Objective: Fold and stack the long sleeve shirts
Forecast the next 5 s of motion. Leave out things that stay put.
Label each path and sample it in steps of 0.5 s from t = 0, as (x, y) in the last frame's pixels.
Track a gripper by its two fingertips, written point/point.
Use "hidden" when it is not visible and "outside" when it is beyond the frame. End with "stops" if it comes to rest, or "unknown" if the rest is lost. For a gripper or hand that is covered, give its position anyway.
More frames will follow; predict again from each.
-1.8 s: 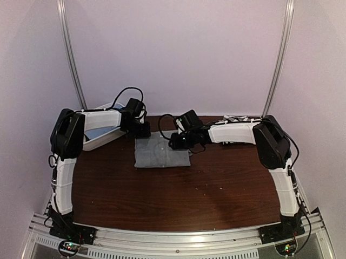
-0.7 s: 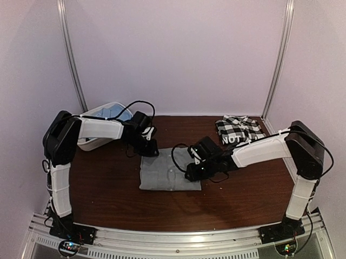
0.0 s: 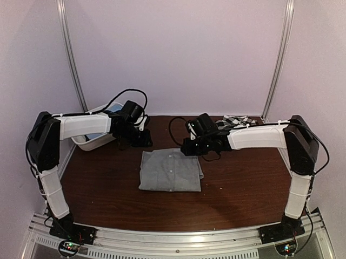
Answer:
grey button-up shirt: (171, 170) (171, 170) (171, 170) (171, 170) (171, 171) (171, 171) (171, 171) (171, 171) (171, 171) (165, 171) (153, 168)
robot's left gripper: (147, 145)/(152, 145) (143, 155)/(146, 155) (142, 153)/(146, 153) (143, 155)/(147, 155) (141, 191)/(144, 191) (135, 181)/(142, 180) (138, 176)/(146, 174) (143, 176)/(150, 173) (149, 176)/(149, 176) (143, 176)/(144, 175) (131, 162)/(132, 162)
robot's right gripper: (182, 150)/(187, 150) (189, 153)/(193, 153) (189, 152)/(193, 153) (188, 141)/(192, 142) (186, 153)/(190, 153) (187, 148)/(191, 148) (193, 141)/(199, 141) (196, 149)/(203, 150) (195, 152)/(203, 152) (193, 158)/(201, 158) (172, 167)/(178, 167)

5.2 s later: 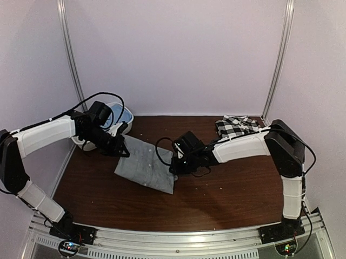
grey button-up shirt: (147, 165) (135, 154) (136, 154) (141, 157) (143, 158) (140, 148) (142, 148) (145, 151) (155, 159) (163, 166) (163, 166)
robot's left gripper: (128, 155)/(128, 155) (135, 136)/(135, 136) (142, 140)/(142, 140) (143, 141)/(143, 140) (143, 140)/(143, 140) (143, 133)/(144, 133) (155, 138)/(155, 138) (157, 143)/(158, 143) (158, 148)/(158, 148) (180, 151)/(189, 149) (136, 151)/(144, 149)
robot's right gripper: (170, 171)/(175, 170) (141, 171)/(146, 172) (138, 173)/(142, 173) (149, 161)/(154, 162) (158, 157)/(164, 159) (146, 161)/(150, 163) (129, 158)/(133, 161) (141, 155)/(145, 157) (163, 143)/(168, 146) (189, 120)/(196, 126) (187, 163)/(195, 163)

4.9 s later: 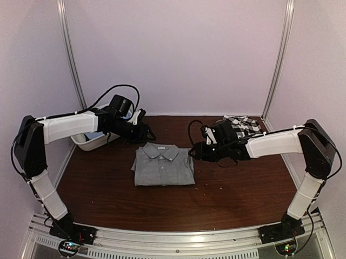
grey button-up shirt: (163, 166) (164, 166) (166, 169) (168, 172) (170, 175) (170, 175) (174, 175) (181, 176) (187, 179) stops
robot's left gripper: (147, 142)/(156, 139) (132, 176)/(139, 174) (143, 185)/(144, 185) (133, 183)/(141, 182) (129, 175)/(135, 173) (135, 178)/(139, 177) (145, 176)/(145, 176) (154, 193)/(154, 193) (161, 194)/(162, 194) (154, 191)/(159, 191) (147, 178)/(154, 176)
robot's right gripper: (189, 154)/(197, 155) (188, 177)/(195, 176) (196, 186)/(196, 186) (198, 186)/(206, 185) (190, 160)/(198, 160) (187, 160)/(194, 160) (192, 155)/(192, 155) (199, 153)/(199, 153) (201, 154)/(204, 155) (199, 154)/(206, 155) (194, 156)/(201, 156)

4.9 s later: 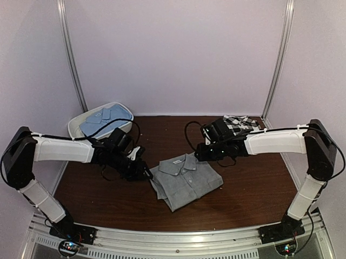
grey button-up shirt: (186, 181) (186, 181) (186, 181) (186, 181) (183, 179) (177, 176) (172, 172) stops
robot's left gripper: (146, 179)/(153, 177) (150, 177)/(157, 175) (148, 177)/(156, 175) (153, 175)/(155, 175) (155, 165)/(155, 165) (148, 170)/(148, 170) (146, 160)/(146, 160) (138, 152)/(143, 151) (140, 162)/(144, 161) (147, 167)/(151, 166) (144, 170)/(148, 169)
robot's right gripper: (195, 155)/(203, 155) (188, 161)/(196, 160) (188, 161)/(196, 160) (189, 161)/(196, 160) (190, 161)/(196, 160) (188, 169)/(194, 169) (185, 182)/(190, 181) (185, 168)/(191, 168) (190, 162)/(195, 163) (190, 176)/(195, 176) (196, 177)/(200, 177)

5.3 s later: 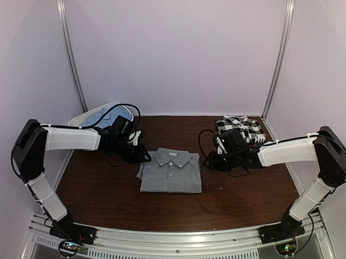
grey button-up shirt: (170, 172) (170, 172) (172, 172) (154, 171) (146, 170) (142, 170) stops
black and white plaid shirt: (240, 130) (240, 130) (240, 130) (240, 130) (240, 130) (239, 131) (238, 131) (228, 142) (210, 158) (207, 162) (207, 162)
robot's left gripper: (146, 161)/(150, 160) (137, 172)/(147, 171) (146, 178)/(148, 177) (128, 175)/(128, 175) (117, 174)/(118, 174) (110, 162)/(118, 161) (109, 155)/(117, 154) (111, 152)/(118, 151) (109, 158)/(117, 158) (108, 160)/(117, 159) (107, 166)/(119, 165)
robot's right gripper: (203, 164)/(208, 165) (206, 159)/(213, 160) (210, 156)/(216, 158) (215, 146)/(222, 147) (220, 143)/(227, 142) (223, 142)/(230, 140) (225, 142)/(226, 142) (213, 156)/(213, 156) (188, 178)/(188, 178) (178, 170)/(185, 170) (162, 160)/(173, 161)

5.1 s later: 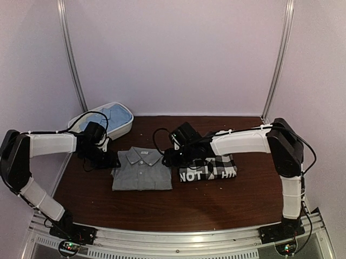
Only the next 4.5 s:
grey button-up shirt: (142, 169) (142, 169) (142, 170) (141, 162) (170, 152) (191, 150) (205, 154) (207, 157) stops
robot's left gripper: (108, 167)/(120, 165) (112, 170)/(122, 167) (119, 170)/(119, 170) (120, 157)/(120, 157) (142, 142)/(143, 142) (174, 144)/(175, 144) (183, 152)/(183, 152) (182, 160)/(183, 160) stops
robot's right gripper: (163, 162)/(174, 162) (161, 165)/(172, 165) (163, 164)/(165, 164) (158, 152)/(158, 152) (181, 132)/(181, 132) (216, 137)/(216, 137) (225, 141)/(226, 141) (231, 147)/(237, 148) (228, 149)/(232, 150) (231, 168)/(235, 169)

